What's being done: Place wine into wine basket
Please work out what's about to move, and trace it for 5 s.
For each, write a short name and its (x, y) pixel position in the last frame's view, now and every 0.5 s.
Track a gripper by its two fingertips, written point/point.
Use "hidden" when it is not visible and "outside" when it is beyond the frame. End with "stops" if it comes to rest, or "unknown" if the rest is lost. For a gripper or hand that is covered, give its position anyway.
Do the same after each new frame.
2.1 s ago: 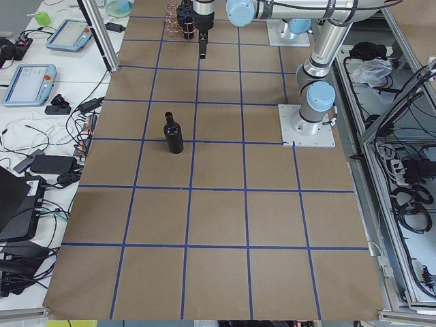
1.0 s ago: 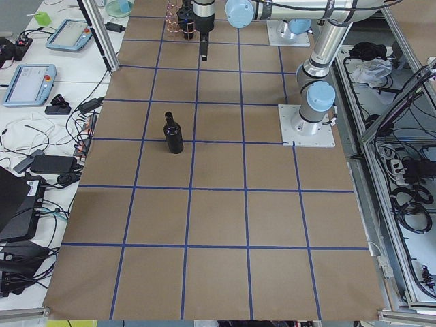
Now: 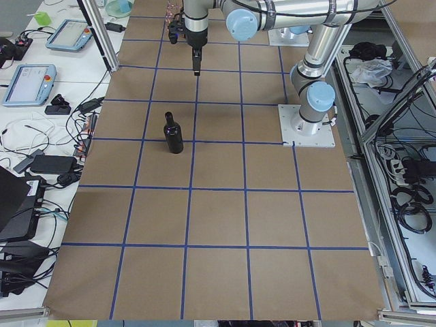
dark wine bottle: (173, 134) (173, 134) (173, 134) (173, 134) (173, 134) (173, 134) (173, 134) (173, 134) (173, 134) (174, 116) (174, 98)
robot's left gripper: (198, 75)/(198, 60) (180, 94)/(182, 78) (165, 116)/(170, 99) (164, 126)/(168, 110) (167, 128)/(171, 115) (170, 128)/(172, 117) (171, 127)/(173, 117) (173, 127)/(175, 117) (174, 125)/(175, 119) (171, 115)/(173, 109) (173, 88)/(173, 83)

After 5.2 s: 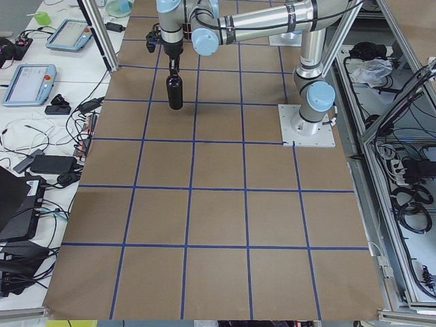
dark wine bottle: (174, 89) (191, 76) (207, 65) (219, 60) (224, 61) (225, 61) stops
robot's left gripper: (176, 78)/(177, 72) (191, 61)/(191, 56) (210, 53)/(211, 49) (223, 49)/(223, 44) (226, 49)/(227, 45) (227, 49)/(228, 45) (227, 50)/(228, 46) (225, 49)/(227, 38) (211, 38)/(213, 25) (195, 52)/(194, 37) (187, 66)/(184, 49)
robot's right gripper: outside outside outside outside outside outside outside outside outside outside (208, 4)/outside

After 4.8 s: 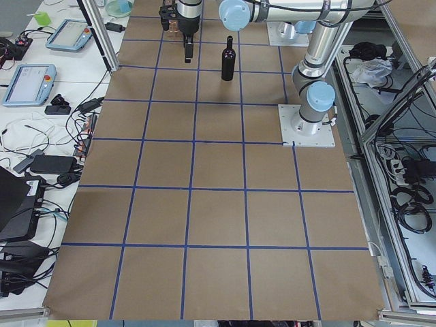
dark wine bottle: (228, 61) (228, 61) (228, 61) (228, 61) (228, 61) (228, 61) (228, 57) (226, 41) (223, 23) (220, 5) hidden
robot's left gripper: (188, 62)/(186, 46) (189, 69)/(186, 53) (190, 71)/(188, 55) (192, 74)/(189, 57) (196, 75)/(192, 59) (197, 77)/(194, 61) (197, 78)/(196, 62) (199, 71)/(198, 56) (200, 57)/(202, 43) (203, 49)/(207, 36) (204, 48)/(209, 35)
robot's right gripper: outside (210, 18)/(211, 7) (215, 39)/(216, 27) (224, 49)/(223, 37) (228, 48)/(227, 37) (228, 47)/(228, 41) (228, 47)/(228, 42) (224, 34)/(223, 30) (223, 3)/outside outside outside

